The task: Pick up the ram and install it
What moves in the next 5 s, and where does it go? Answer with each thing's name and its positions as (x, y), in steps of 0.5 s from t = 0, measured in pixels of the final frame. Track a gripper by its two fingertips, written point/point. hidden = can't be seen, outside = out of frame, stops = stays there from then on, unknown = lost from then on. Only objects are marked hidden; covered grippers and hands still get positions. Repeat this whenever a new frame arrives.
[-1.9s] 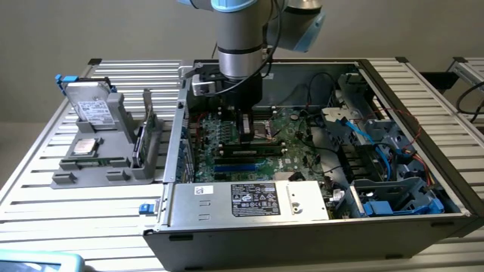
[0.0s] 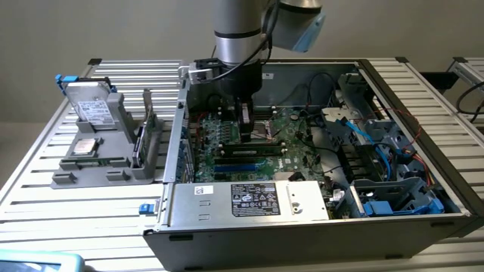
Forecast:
gripper: (245, 141)/(245, 141) (249, 137)/(249, 137) (253, 133)/(253, 133) (256, 132)/(256, 132) (258, 131)/(258, 131) (258, 131)/(258, 131) (258, 131)/(258, 131) (258, 131)/(258, 131) (257, 131)/(257, 131) (256, 129)/(256, 129) (254, 127)/(254, 127)

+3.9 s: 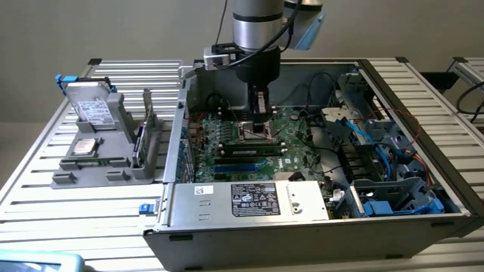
gripper: (257, 131)/(257, 131) (256, 129)/(256, 130) (255, 128)/(255, 128) (253, 126)/(253, 126) (252, 125)/(252, 125) stops

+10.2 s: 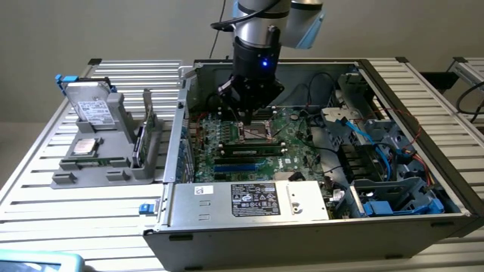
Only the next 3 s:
gripper: (246, 123)/(245, 123) (246, 121)/(245, 121) (246, 119)/(246, 119) (248, 119)/(248, 119) (253, 118)/(252, 118) (255, 117)/(255, 117) (256, 116)/(256, 116)

